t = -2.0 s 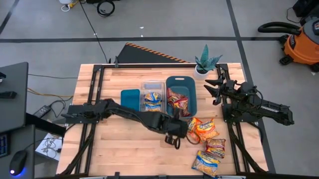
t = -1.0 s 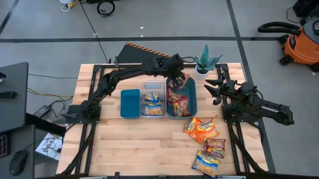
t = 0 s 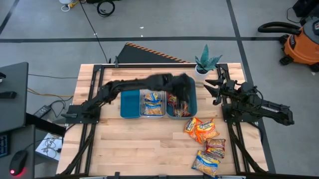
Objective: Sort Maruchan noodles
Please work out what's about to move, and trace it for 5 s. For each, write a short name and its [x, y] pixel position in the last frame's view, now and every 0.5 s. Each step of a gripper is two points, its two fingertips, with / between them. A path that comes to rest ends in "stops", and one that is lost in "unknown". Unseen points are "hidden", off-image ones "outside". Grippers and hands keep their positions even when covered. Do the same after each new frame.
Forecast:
red ramen packet: [215, 148] [215, 148] [215, 148] [215, 148] [215, 148] [215, 148] [212, 144] [208, 139] [205, 135] [198, 114] [192, 95]
blue and yellow ramen packet: [206, 164] [206, 164] [206, 164] [206, 164] [206, 164] [206, 164] [203, 164] [201, 165] [198, 166] stops
robot's left gripper: [188, 94]/[188, 98] [200, 128]/[199, 133] [206, 146]/[205, 151] [208, 151]/[206, 156] [206, 149]/[205, 154] [206, 148]/[205, 153] [206, 148]/[206, 149] [208, 146]/[208, 146] [209, 132]/[209, 132] [197, 110]/[197, 110] [191, 87]/[191, 87]
robot's right gripper: [205, 85]/[206, 80] [205, 85]/[206, 80] [205, 85]/[206, 80] [205, 85]/[206, 80] [205, 85]/[206, 80] [205, 85]/[206, 80] [205, 85]/[206, 80] [205, 88]/[205, 84] [206, 93]/[204, 88] [211, 90]/[209, 86] [212, 91]/[210, 87]

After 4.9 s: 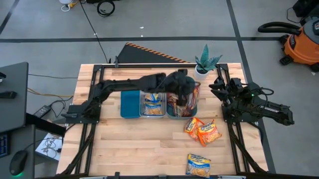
red ramen packet: [192, 96] [190, 100] [189, 104] [189, 106] stops
orange ramen packet: [209, 133] [209, 133] [209, 133] [209, 133] [209, 133] [209, 133] [209, 133] hidden hidden [192, 122] [184, 113]
robot's left gripper: [194, 89]/[194, 89] [181, 100]/[181, 100] [178, 107]/[177, 109] [173, 108]/[171, 113] [162, 108]/[162, 110] [151, 111]/[151, 113] [148, 111]/[148, 113] [149, 111]/[149, 113] [151, 115]/[151, 117] [162, 118]/[161, 122] [168, 117]/[168, 128]
robot's right gripper: [212, 90]/[210, 86] [212, 92]/[210, 87] [212, 92]/[209, 87] [201, 100]/[200, 97] [192, 111]/[191, 107] [192, 125]/[192, 121] [200, 131]/[201, 126] [197, 132]/[198, 128] [198, 128]/[198, 128] [198, 119]/[198, 119] [183, 106]/[183, 106]

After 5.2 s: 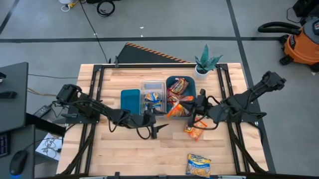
orange ramen packet: [179, 107] [171, 108] [167, 109] [165, 111] [161, 110] [137, 100] [131, 100] [131, 100] stops
robot's left gripper: [167, 114]/[169, 124] [166, 108]/[170, 118] [168, 106]/[171, 115] [168, 109]/[170, 116] [161, 109]/[162, 115] [132, 101]/[134, 105] [128, 107]/[131, 110] [128, 108]/[131, 112] [123, 93]/[127, 100] [141, 110]/[143, 117] [141, 111]/[143, 119]
robot's right gripper: [179, 103]/[179, 103] [169, 105]/[169, 104] [168, 107]/[168, 107] [168, 111]/[168, 110] [180, 115]/[180, 106] [188, 122]/[188, 111] [187, 126]/[188, 115] [187, 126]/[188, 115] [188, 134]/[188, 125] [197, 142]/[198, 134] [198, 144]/[199, 138]

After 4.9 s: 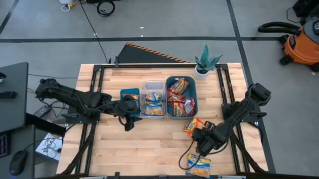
orange ramen packet: [195, 129] [195, 129] [195, 129] [195, 129] [188, 132] [181, 135] [175, 136] [173, 134] [170, 133] [167, 133] [157, 126]
robot's left gripper: [141, 111]/[143, 119] [141, 111]/[143, 118] [141, 110]/[143, 118] [141, 110]/[143, 118] [153, 115]/[153, 124] [164, 125]/[163, 135] [170, 130]/[168, 142] [169, 131]/[166, 143] [171, 127]/[170, 137] [171, 130]/[170, 135] [156, 124]/[156, 129]
robot's right gripper: [199, 142]/[201, 136] [195, 142]/[195, 136] [194, 142]/[195, 136] [195, 137]/[195, 136] [195, 133]/[195, 133] [187, 135]/[187, 135] [179, 133]/[179, 133] [177, 129]/[177, 129] [175, 133]/[175, 133] [176, 135]/[175, 133] [183, 135]/[182, 128]

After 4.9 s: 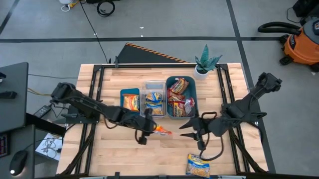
orange ramen packet: [161, 131] [140, 109] [134, 105] [131, 103] stops
blue and yellow ramen packet: [198, 166] [198, 166] [198, 166] [198, 166] [198, 166] [198, 166] [198, 166] [198, 166] [198, 166] [196, 165] [188, 155]
robot's left gripper: [161, 128]/[160, 132] [140, 107]/[141, 112] [124, 97]/[126, 100] [127, 96]/[128, 100] [129, 106]/[130, 115] [131, 100]/[134, 106] [134, 98]/[136, 104] [136, 101]/[137, 107] [136, 102]/[137, 108] stops
robot's right gripper: [181, 136]/[180, 130] [185, 139]/[184, 132] [184, 139]/[184, 132] [184, 138]/[183, 131] [184, 138]/[183, 131] [183, 138]/[183, 131] [185, 149]/[184, 142] [212, 162]/[211, 156] [213, 165]/[213, 159] [208, 161]/[208, 160] [194, 150]/[194, 150]

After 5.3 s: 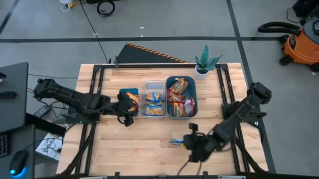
blue and yellow ramen packet: [180, 142] [157, 129] [154, 116] [152, 106] stops
robot's left gripper: [137, 105]/[139, 111] [134, 105]/[135, 111] [133, 106]/[134, 113] [130, 108]/[131, 114] [125, 100]/[125, 105] [123, 95]/[123, 96] [121, 96]/[121, 97] [117, 104]/[117, 104] stops
robot's right gripper: [181, 144]/[181, 144] [155, 124]/[155, 124] [149, 94]/[149, 94] [163, 95]/[163, 93] [180, 93]/[180, 91] [194, 85]/[195, 84] [199, 87]/[199, 86] stops

